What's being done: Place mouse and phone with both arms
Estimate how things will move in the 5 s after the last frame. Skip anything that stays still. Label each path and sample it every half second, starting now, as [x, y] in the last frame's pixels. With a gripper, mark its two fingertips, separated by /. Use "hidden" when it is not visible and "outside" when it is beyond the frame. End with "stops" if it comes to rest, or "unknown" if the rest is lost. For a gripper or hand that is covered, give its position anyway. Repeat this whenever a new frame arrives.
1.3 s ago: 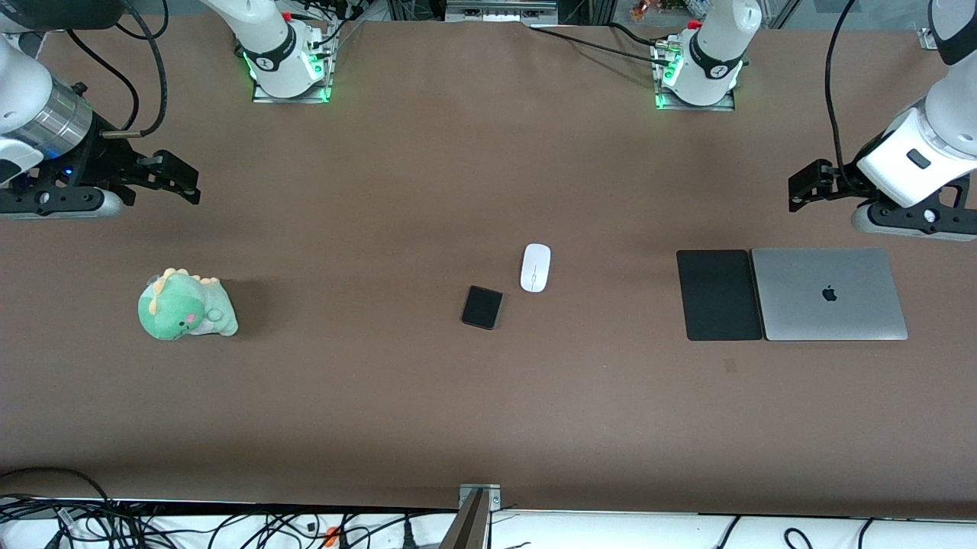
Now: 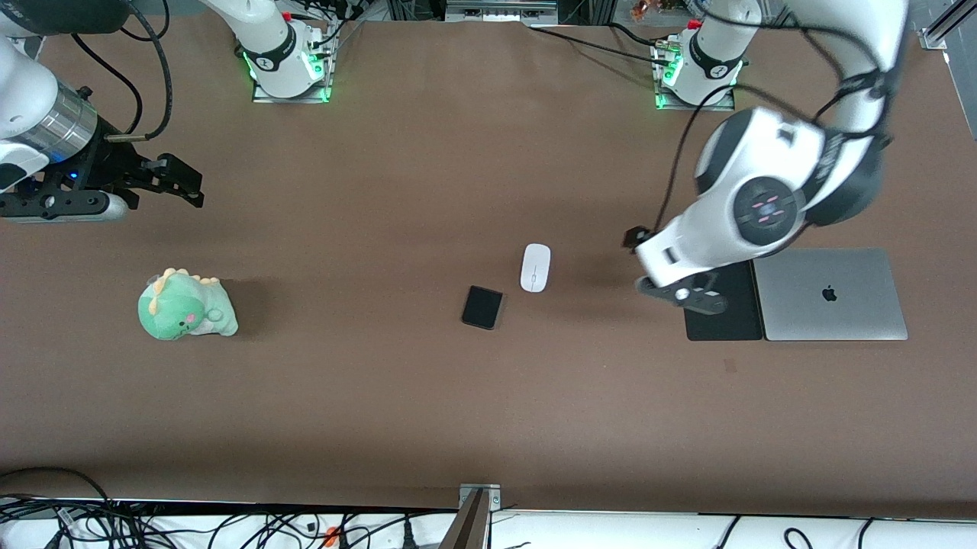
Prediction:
white computer mouse: [536, 267] [536, 267] [536, 267] [537, 271] [597, 279] [712, 292] [721, 294] stops
robot's left gripper: [633, 249]/[680, 263] [527, 273]/[567, 283] [519, 262]/[556, 273] [518, 260]/[551, 270] [572, 279]/[599, 284] [702, 298]/[730, 299] [708, 293]/[735, 294] [708, 294]/[749, 297] [749, 284]/[802, 287] [830, 256]/[900, 256] [836, 200]/[901, 198]
robot's right gripper: [140, 204]/[199, 203] [139, 206]/[198, 204] [139, 206]/[198, 205] [139, 207]/[198, 205] [176, 224]/[232, 221] [241, 232]/[294, 227] [386, 263]/[430, 269] [460, 272]/[497, 282] [462, 292]/[500, 299] [463, 301]/[501, 308] [460, 308]/[492, 313]

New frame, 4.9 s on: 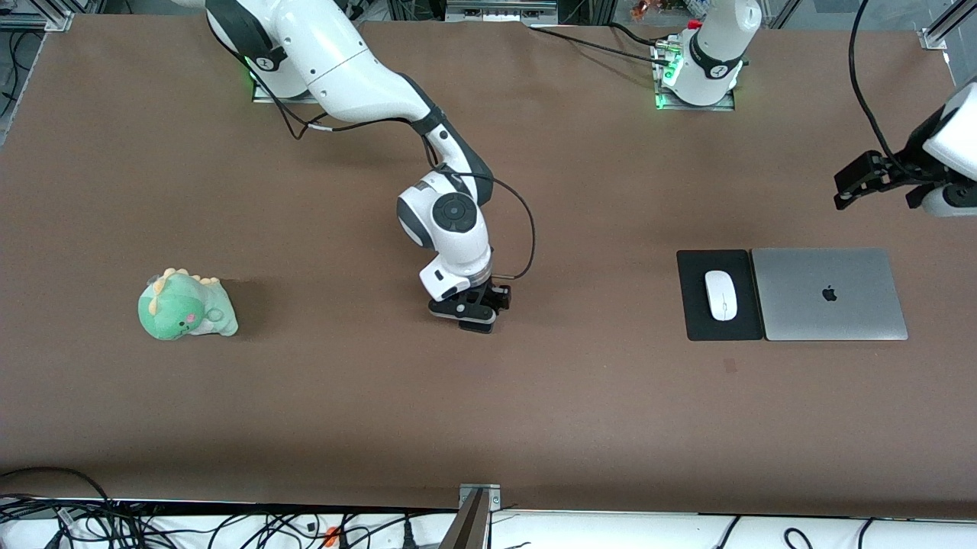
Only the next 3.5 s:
small black phone: [479, 311] [433, 319] [321, 331] [302, 318] [295, 311] stops
robot's right gripper: [464, 306]/[496, 311] [412, 320]/[446, 322] [301, 328]/[337, 323] [278, 312]/[311, 306] [272, 310]/[310, 305] [250, 307]/[295, 303] [187, 231]/[241, 227] [146, 190]/[204, 187]

